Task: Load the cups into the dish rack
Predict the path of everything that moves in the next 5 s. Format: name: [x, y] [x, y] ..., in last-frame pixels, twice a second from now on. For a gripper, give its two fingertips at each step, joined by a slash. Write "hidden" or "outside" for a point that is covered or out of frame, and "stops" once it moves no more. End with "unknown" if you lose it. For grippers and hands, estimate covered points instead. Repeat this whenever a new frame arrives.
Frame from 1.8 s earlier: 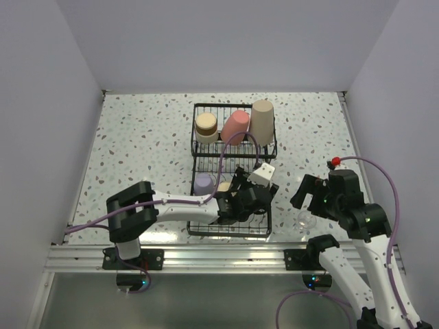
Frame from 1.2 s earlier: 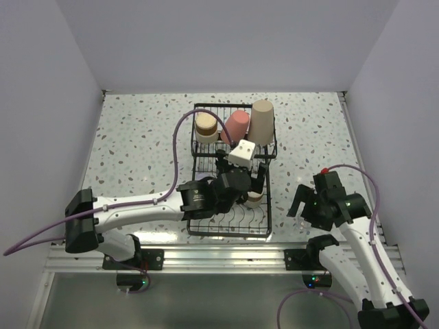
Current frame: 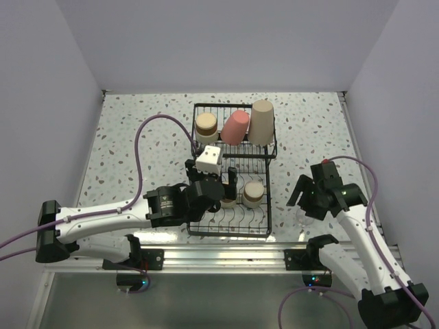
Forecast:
clear glass cup: [305, 219] [305, 219] [303, 217] hidden [292, 175] [273, 170] [257, 165] [248, 165] [242, 168] [240, 169] [237, 167]
robot's left gripper: [209, 172]/[236, 177] [210, 173]/[237, 178] [208, 174]/[235, 179] [207, 175]/[234, 179] [208, 170]/[236, 174] [217, 169]/[235, 176] [224, 168]/[232, 179] [233, 166]/[240, 179] [235, 158]/[243, 172] [234, 154]/[242, 166] [233, 154]/[240, 165]
robot's right gripper: [288, 204]/[306, 214] [288, 209]/[300, 215] [292, 213]/[294, 214] [295, 202]/[296, 203] [295, 176]/[296, 176] [272, 167]/[272, 167] [262, 158]/[262, 158] [257, 165]/[256, 165] [249, 169]/[249, 169] [246, 169]/[245, 169] [244, 165]/[244, 166]

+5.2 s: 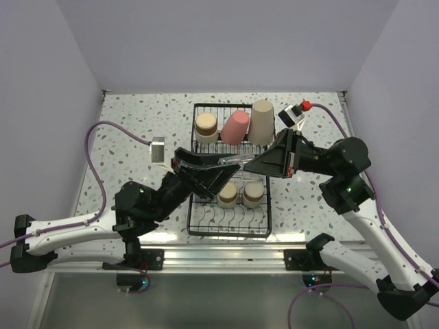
clear glass cup: [237, 167] [238, 165] [239, 165] [242, 166] [246, 168] [243, 170] [228, 173] hidden hidden hidden hidden
robot's left gripper: [233, 155]/[238, 164] [235, 153]/[243, 164] [236, 156]/[244, 168] [238, 161]/[243, 170] [236, 162]/[242, 172] [238, 165]/[243, 172] [217, 167]/[225, 171] [218, 198]/[230, 202] [218, 208]/[230, 213] [205, 212]/[218, 215] [200, 215]/[212, 217]
robot's right gripper: [245, 165]/[245, 166] [246, 162]/[245, 162] [248, 161]/[247, 161] [251, 164]/[250, 164] [255, 167]/[254, 167] [257, 168]/[255, 169] [267, 176]/[275, 176] [274, 191]/[290, 192] [275, 194]/[293, 196] [274, 195]/[292, 197] [271, 197]/[289, 199]

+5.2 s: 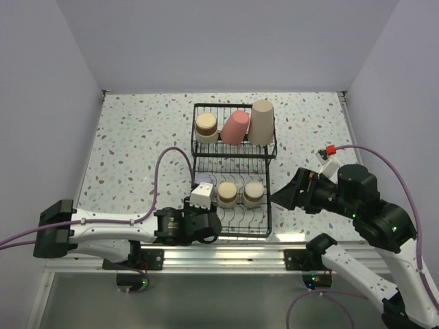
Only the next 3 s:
robot's left gripper: [199, 214]/[213, 217] [194, 212]/[218, 217] [188, 194]/[214, 197] [176, 177]/[205, 179] [160, 156]/[192, 154] [145, 127]/[180, 121] [139, 121]/[173, 115]
robot's right gripper: [270, 196]/[288, 199] [269, 197]/[287, 200] [270, 196]/[288, 199] [288, 190]/[307, 190] [302, 191]/[321, 187] [302, 203]/[320, 194] [321, 207]/[338, 192]

